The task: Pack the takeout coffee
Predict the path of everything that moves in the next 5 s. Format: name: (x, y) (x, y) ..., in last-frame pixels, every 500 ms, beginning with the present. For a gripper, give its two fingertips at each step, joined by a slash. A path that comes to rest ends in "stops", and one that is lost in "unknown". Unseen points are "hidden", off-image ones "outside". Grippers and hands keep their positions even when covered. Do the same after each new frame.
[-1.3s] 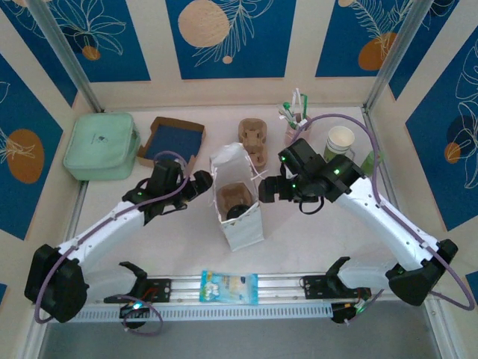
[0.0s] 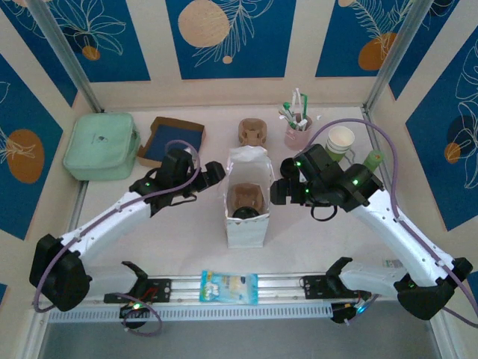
robot's left gripper: (201, 183)/(221, 172) (191, 178)/(213, 168) (184, 176)/(206, 166) (179, 172)/(202, 164) (175, 173)/(198, 166) (172, 178)/(191, 168) (172, 180)/(189, 169) (170, 181)/(187, 169) (169, 182)/(186, 170) (166, 180)/(184, 170) (164, 180)/(182, 169)
robot's right gripper: (278, 194)/(308, 195) (279, 195)/(310, 194) (280, 192)/(310, 190) (282, 185)/(313, 183) (295, 168)/(327, 171) (301, 158)/(330, 164) (299, 148)/(323, 153) (301, 133)/(319, 138) (296, 115)/(310, 119) (293, 112)/(305, 115) (294, 115)/(303, 117)

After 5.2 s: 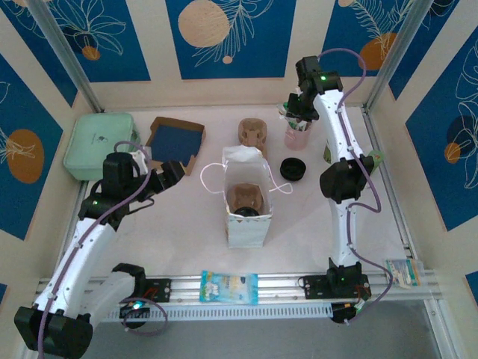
robot's right gripper: (293, 116)/(301, 118) (293, 117)/(298, 118) (296, 117)/(297, 117) (300, 114)/(301, 114) (300, 110)/(301, 110) (302, 104)/(302, 104) (302, 104)/(302, 104) (305, 98)/(305, 98) (304, 97)/(304, 97) (305, 93)/(305, 93) (299, 94)/(300, 94)

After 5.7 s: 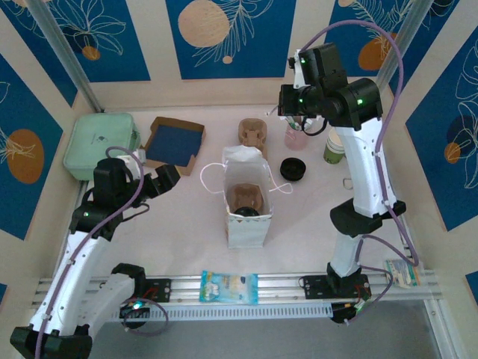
white wrapped straw: (276, 108) (271, 111) (266, 123) (262, 134) (257, 145) (252, 153) (246, 161) (243, 168) (242, 174) (241, 178) (240, 180)
robot's right gripper: (285, 100)/(285, 100) (285, 104)/(285, 104) (278, 117)/(279, 117) (274, 135)/(275, 135) (270, 139)/(270, 139) (270, 141)/(271, 141) (257, 150)/(257, 150) (254, 153)/(254, 153) (250, 160)/(250, 160) (247, 162)/(247, 162) (245, 164)/(246, 164)

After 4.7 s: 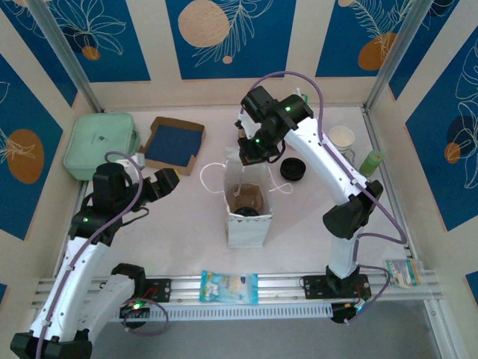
white wrapped straw: (240, 179) (240, 180) (240, 195) (240, 203) stops
robot's left gripper: (160, 183)/(177, 174) (160, 185)/(177, 175) (160, 185)/(177, 175) (160, 185)/(177, 175) (162, 184)/(180, 175) (164, 171)/(180, 164) (169, 159)/(185, 153) (174, 149)/(188, 145) (179, 146)/(191, 143) (180, 148)/(191, 146) (183, 152)/(190, 151)
robot's right gripper: (246, 163)/(247, 163) (245, 164)/(246, 164) (244, 163)/(247, 162) (238, 161)/(246, 158) (239, 154)/(260, 148) (254, 149)/(281, 147) (268, 160)/(293, 161) (280, 161)/(304, 163) (291, 166)/(316, 170) stops

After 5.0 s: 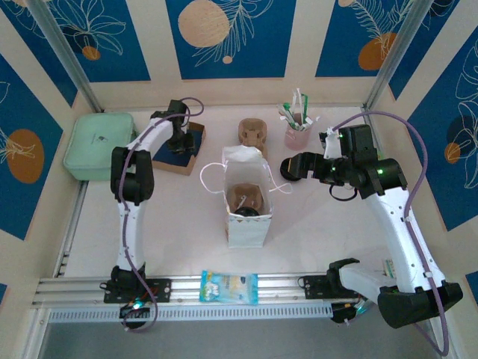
robot's left gripper: (183, 152)/(190, 151) (186, 153)/(187, 153) (185, 149)/(185, 149) (184, 139)/(192, 139) (188, 147)/(195, 147) (192, 151)/(196, 151) (194, 151)/(194, 151) (192, 142)/(193, 142) (193, 138)/(194, 137) (190, 134)/(190, 134) (189, 134)/(190, 134)

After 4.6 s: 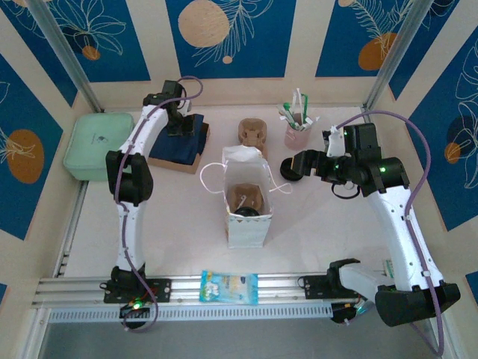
dark blue napkin: (177, 139) (179, 140) (180, 141) (180, 141) (180, 141) (181, 142) (181, 141) (181, 140) (178, 137) (170, 123) (168, 117)
robot's left gripper: (190, 134)/(190, 134) (189, 134)/(190, 134) (188, 134)/(192, 134) (185, 144)/(198, 142) (193, 140)/(208, 141) (191, 142)/(205, 144) (195, 139)/(198, 140) (187, 135)/(193, 136) (187, 133)/(188, 133) (169, 115)/(169, 115) (167, 108)/(168, 108)

